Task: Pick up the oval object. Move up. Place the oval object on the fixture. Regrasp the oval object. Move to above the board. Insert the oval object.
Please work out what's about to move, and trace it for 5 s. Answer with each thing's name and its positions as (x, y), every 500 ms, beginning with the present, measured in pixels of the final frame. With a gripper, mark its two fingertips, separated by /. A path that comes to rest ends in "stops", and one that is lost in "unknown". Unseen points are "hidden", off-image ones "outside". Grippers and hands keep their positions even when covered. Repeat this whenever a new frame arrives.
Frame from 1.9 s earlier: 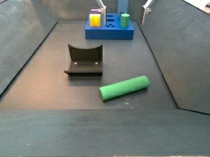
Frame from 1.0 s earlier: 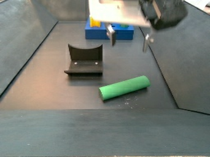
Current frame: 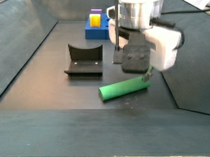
green oval peg: (124, 88) (124, 88) (125, 91) (125, 91) (124, 91) (124, 86) (125, 78) (127, 65) (130, 47) (120, 27) (105, 10)
gripper: (126, 67)/(144, 81) (133, 81)/(149, 98) (136, 84)/(146, 94) (137, 84)/(144, 91) (135, 83)/(142, 91) (135, 82)/(142, 89) (137, 71)/(145, 78) (139, 59)/(148, 66) (144, 43)/(154, 50) (135, 24)/(146, 29) (113, 5)/(125, 8)

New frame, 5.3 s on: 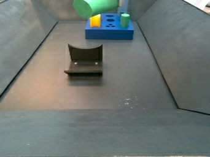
green oval peg: (98, 6) (93, 11) (87, 17) (84, 21) (86, 22) (87, 28) (87, 41) (87, 49) stops
gripper: (106, 3)/(118, 5) (93, 3)/(107, 5) (84, 11)/(96, 13) (79, 11)/(91, 12) (80, 9)/(92, 9) (80, 8)/(92, 8) (82, 27)/(92, 26) (78, 38)/(97, 38) (73, 26)/(97, 25) (71, 8)/(98, 8) (85, 9)/(111, 8)

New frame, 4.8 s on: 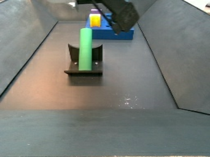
gripper: (78, 9)/(105, 8) (94, 9)/(120, 8) (107, 22)/(130, 24) (108, 33)/(128, 36) (109, 34)/(126, 38) (110, 36)/(123, 38) (113, 38)/(119, 33) (117, 41)/(118, 31) (118, 41)/(119, 31) (116, 40)/(118, 30) (106, 40)/(107, 30)

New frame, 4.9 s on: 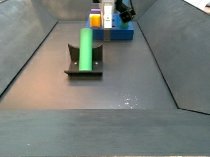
green oval peg: (86, 50) (86, 49) (85, 49) (85, 49) (81, 30) (77, 12) (80, 2) hidden hidden hidden hidden
gripper: (108, 40)/(109, 30) (99, 40)/(98, 30) (92, 40)/(90, 31) (87, 38)/(86, 34) (84, 21)/(82, 15) (82, 1)/outside outside outside outside outside outside

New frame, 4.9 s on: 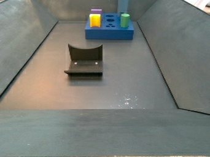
green oval peg: hidden hidden hidden hidden hidden (117, 1) (116, 1) (115, 2) (112, 4) (110, 7) (111, 9)
gripper: outside outside outside outside outside outside outside outside outside outside (112, 1)/(112, 3)

